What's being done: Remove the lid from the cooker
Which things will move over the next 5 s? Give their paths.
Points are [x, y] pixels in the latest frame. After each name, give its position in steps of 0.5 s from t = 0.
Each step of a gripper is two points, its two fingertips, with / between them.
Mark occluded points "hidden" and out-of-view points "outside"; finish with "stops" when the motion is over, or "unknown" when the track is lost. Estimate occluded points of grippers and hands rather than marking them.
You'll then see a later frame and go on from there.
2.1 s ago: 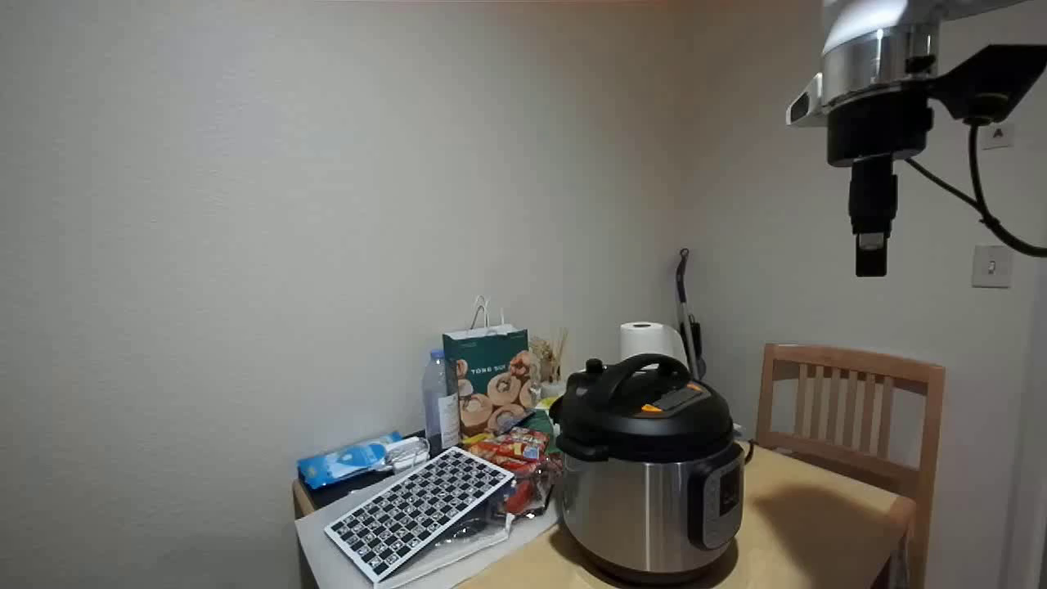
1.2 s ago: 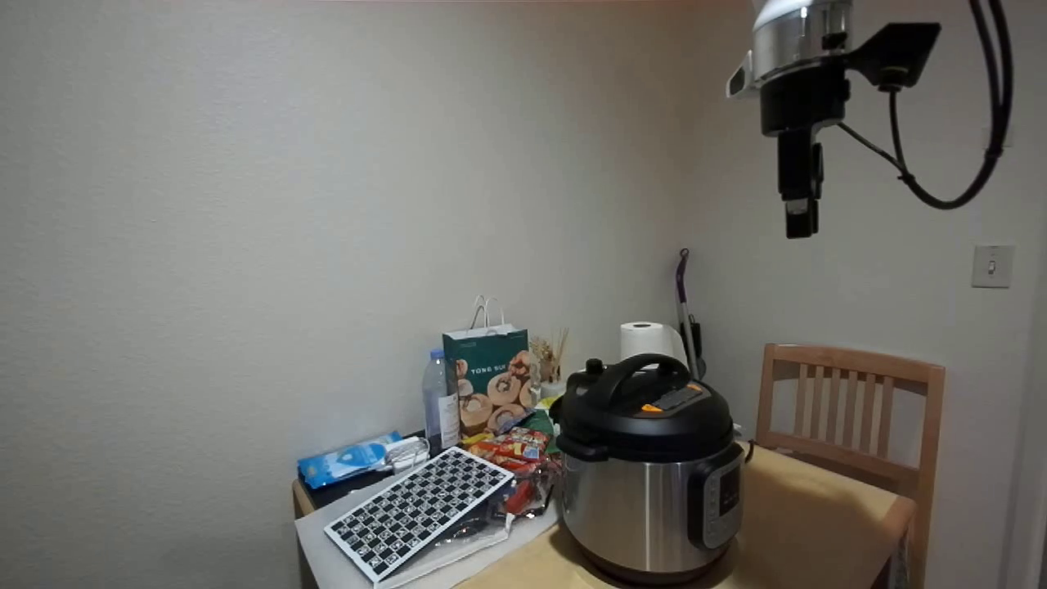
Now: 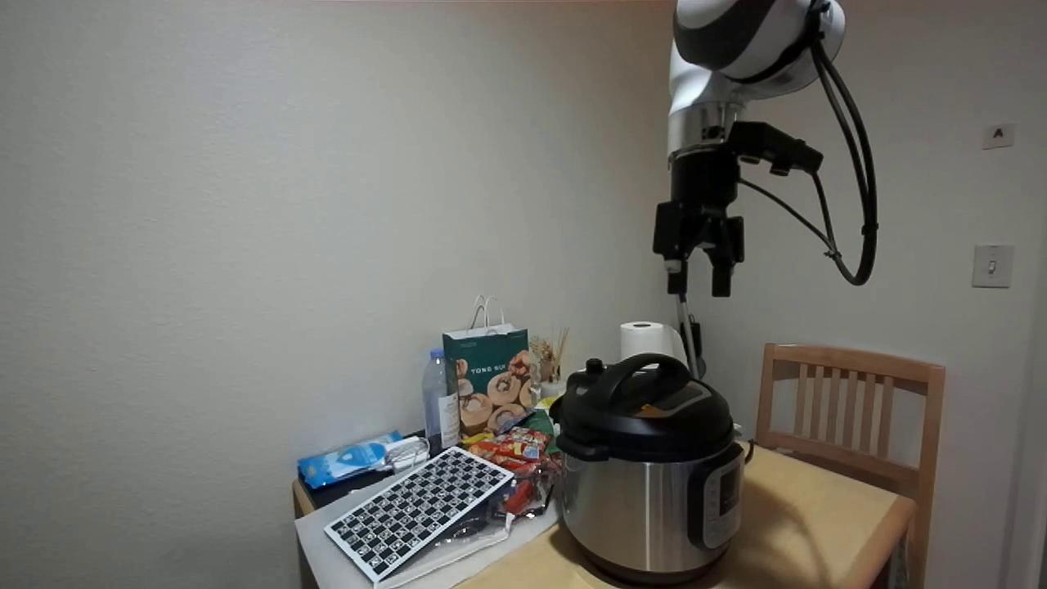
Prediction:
gripper: [721, 296]/[679, 294] [718, 302]/[666, 301] [709, 332]/[650, 333] [694, 339]/[630, 339] [675, 358]/[614, 357] [667, 371]/[611, 370] [650, 376]/[607, 376] [651, 383]/[625, 385] [649, 395]/[647, 395] stops

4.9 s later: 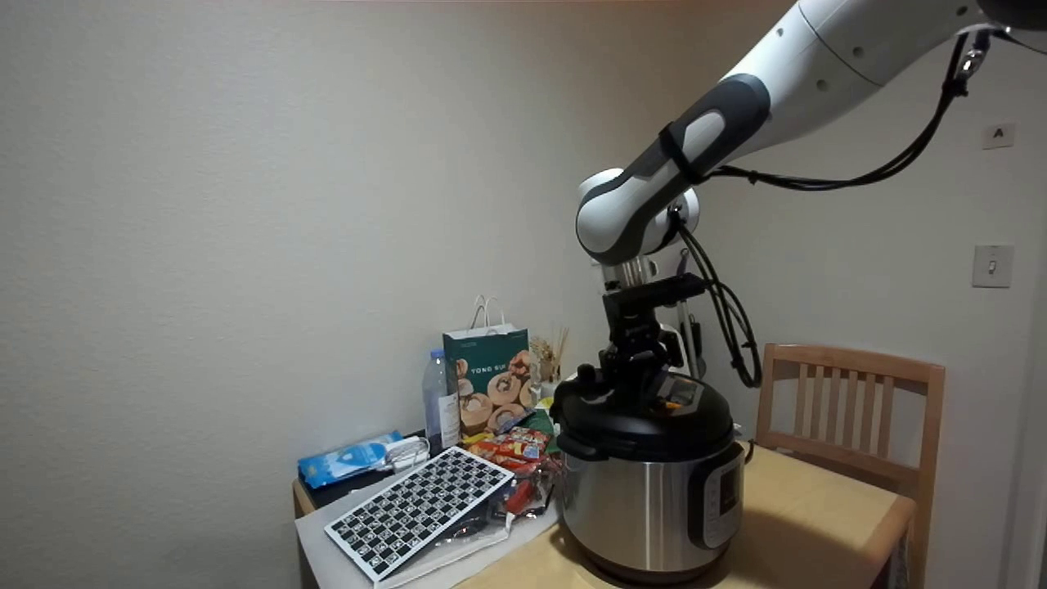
gripper: [650, 395]/[650, 395] [651, 394]/[651, 394] [652, 393]/[651, 394] [652, 393]/[652, 393] [658, 389]/[648, 394] [662, 357]/[628, 369] [666, 302]/[613, 310] [671, 294]/[616, 300] [671, 295]/[616, 301] [672, 297]/[616, 302] [677, 345]/[624, 355]

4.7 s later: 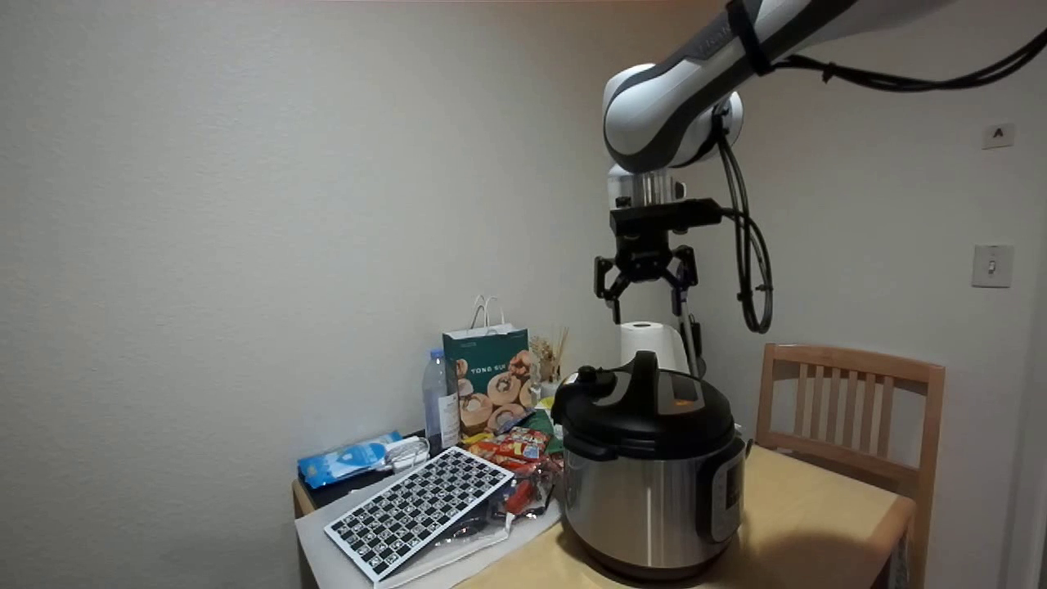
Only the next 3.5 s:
gripper: [675, 314]/[620, 321] [675, 360]/[623, 371] [666, 368]/[632, 375] [658, 371]/[634, 375] [658, 365]/[634, 367] [664, 318]/[639, 319] [676, 312]/[635, 314] [676, 312]/[635, 314]

